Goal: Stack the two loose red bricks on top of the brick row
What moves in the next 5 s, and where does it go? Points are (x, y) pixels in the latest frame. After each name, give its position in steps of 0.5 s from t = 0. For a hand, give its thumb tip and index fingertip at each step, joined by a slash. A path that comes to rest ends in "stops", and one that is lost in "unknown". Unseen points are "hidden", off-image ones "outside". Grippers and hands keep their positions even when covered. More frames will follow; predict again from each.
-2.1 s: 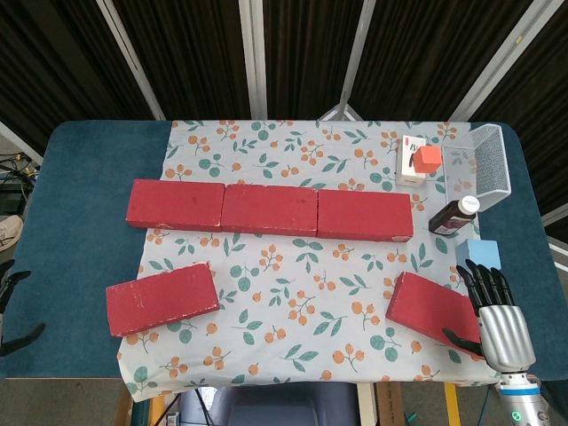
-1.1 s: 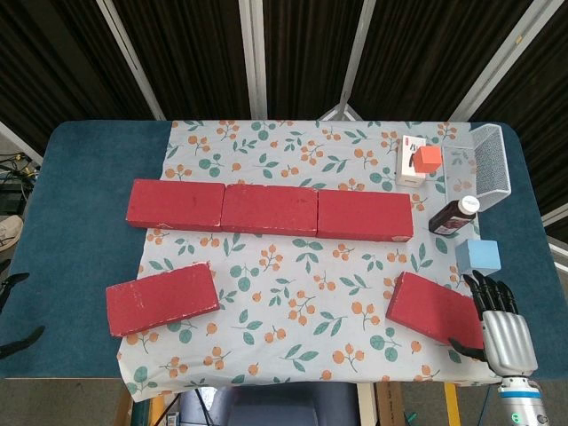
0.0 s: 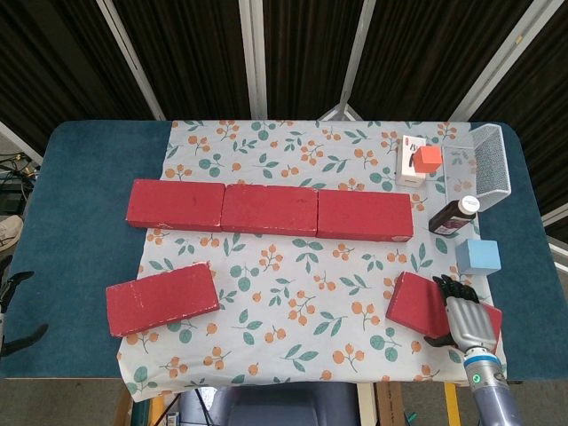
red brick: (444, 313) (444, 313) (445, 312) (446, 311) (441, 294) (393, 245) (325, 214) (318, 205) (312, 205) stops
left robot hand: (47, 325)/(34, 272) (41, 324)/(24, 272) (40, 324)/(25, 272) (42, 325)/(27, 272) (44, 324)/(29, 272) (44, 322)/(30, 270) (44, 318)/(29, 267) (41, 315)/(26, 265) stops
right robot hand: (424, 337)/(433, 277) (422, 334)/(431, 275) (424, 332)/(433, 275) (425, 332)/(433, 276) (422, 319)/(428, 260) (378, 273)/(375, 211) (311, 241)/(304, 181) (307, 230)/(294, 174) (301, 229)/(290, 174) stops

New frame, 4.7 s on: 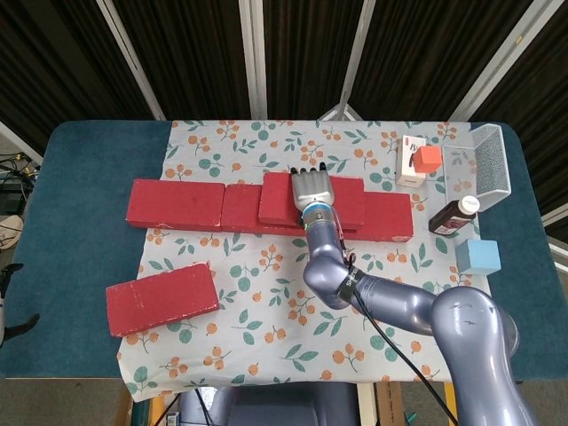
left robot hand: (39, 314)/(23, 264) (40, 314)/(24, 264) (41, 314)/(26, 264) (42, 314)/(28, 264) (43, 314)/(28, 264) (43, 314)/(28, 264) (43, 313)/(28, 264) (42, 313)/(27, 264) (42, 313)/(28, 264) (49, 312)/(35, 261) (58, 313)/(43, 261)
right robot hand: (300, 224)/(292, 169) (299, 226)/(292, 171) (298, 228)/(291, 174) (297, 228)/(291, 174) (297, 228)/(291, 174) (298, 228)/(291, 174) (300, 227)/(293, 173) (299, 226)/(292, 170) (305, 226)/(297, 165) (370, 247)/(368, 179) (438, 303)/(459, 238)

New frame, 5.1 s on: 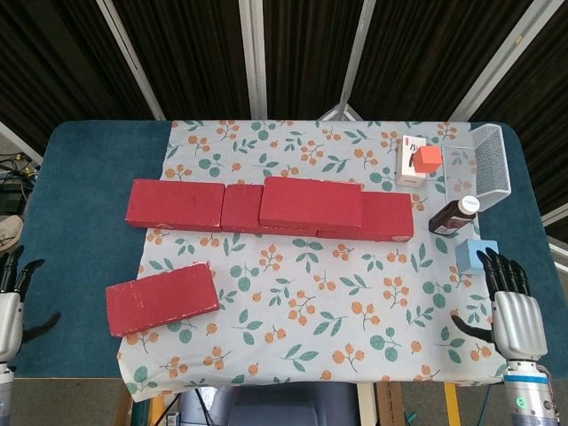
red brick: (162, 299) (162, 299) (162, 299) (162, 299) (162, 299) (162, 299) (162, 299) (162, 299) (162, 298) (160, 293) (159, 273)
left robot hand: (59, 313)/(44, 261) (88, 309)/(76, 248) (119, 305)/(120, 239) (156, 315)/(162, 252) (163, 324)/(171, 264) (168, 329)/(177, 270) (166, 328)/(176, 269) (165, 324)/(173, 266) (168, 323)/(174, 265) (166, 318)/(171, 262) (165, 299)/(171, 242)
right robot hand: (452, 316)/(477, 251) (460, 323)/(488, 259) (467, 326)/(499, 263) (464, 327)/(496, 264) (466, 325)/(498, 264) stops

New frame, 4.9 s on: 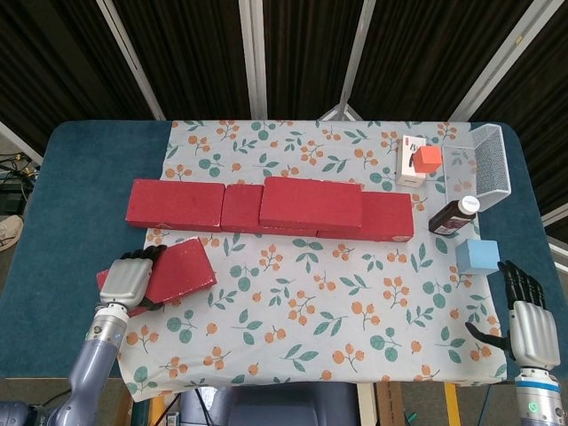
red brick: (156, 278) (172, 255) (174, 193) (187, 181) (191, 187) (197, 191) (202, 194) (206, 196) (209, 196) (212, 197) (215, 198)
left robot hand: (163, 304)/(166, 247) (171, 280)/(191, 223) (172, 217)/(195, 162) (184, 205)/(208, 153) (188, 210)/(212, 159) (194, 213)/(219, 165) (198, 215)/(223, 169) (201, 217)/(226, 171) (204, 217)/(230, 171) (208, 218)/(234, 173) (210, 219)/(236, 175)
right robot hand: (466, 323)/(499, 263) (473, 319)/(509, 261) (486, 318)/(526, 263) (490, 318)/(532, 263) (491, 318)/(533, 264) (492, 318)/(535, 264) (493, 317)/(536, 264) (494, 317)/(538, 264) (496, 317)/(539, 264) stops

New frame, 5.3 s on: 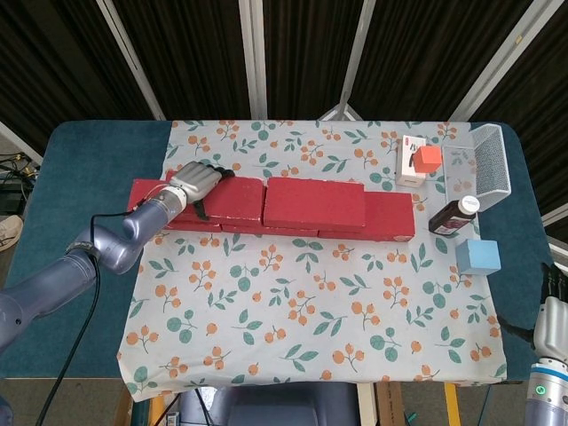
left robot hand: (209, 219)/(234, 175) (209, 217)/(234, 172) (211, 217)/(236, 172) (213, 219)/(237, 174) (213, 219)/(238, 174) (211, 219)/(237, 174) (211, 219)/(237, 173) (210, 219)/(236, 171) (207, 214)/(233, 164) (193, 209)/(219, 157) (167, 205)/(182, 151)

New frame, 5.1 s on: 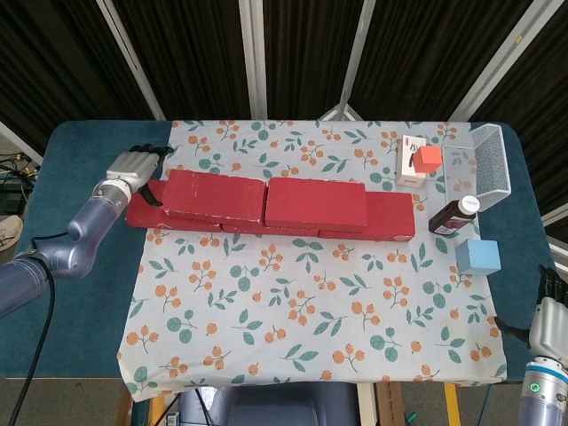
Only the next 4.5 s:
left robot hand: (162, 204)/(174, 150) (157, 209)/(165, 161) (145, 214)/(150, 183) (148, 218)/(153, 189) (150, 220)/(157, 192) (154, 222)/(161, 195) (154, 223)/(160, 197) (151, 223)/(155, 199) (110, 238)/(114, 193) (87, 302)/(81, 251)
right robot hand: (495, 318)/(541, 265) (494, 318)/(539, 265) (492, 318)/(536, 265) (493, 317)/(538, 265) (493, 317)/(539, 265) (493, 317)/(540, 265) (493, 317)/(540, 265) (493, 317)/(541, 265) (486, 317)/(528, 264) (477, 319)/(511, 261)

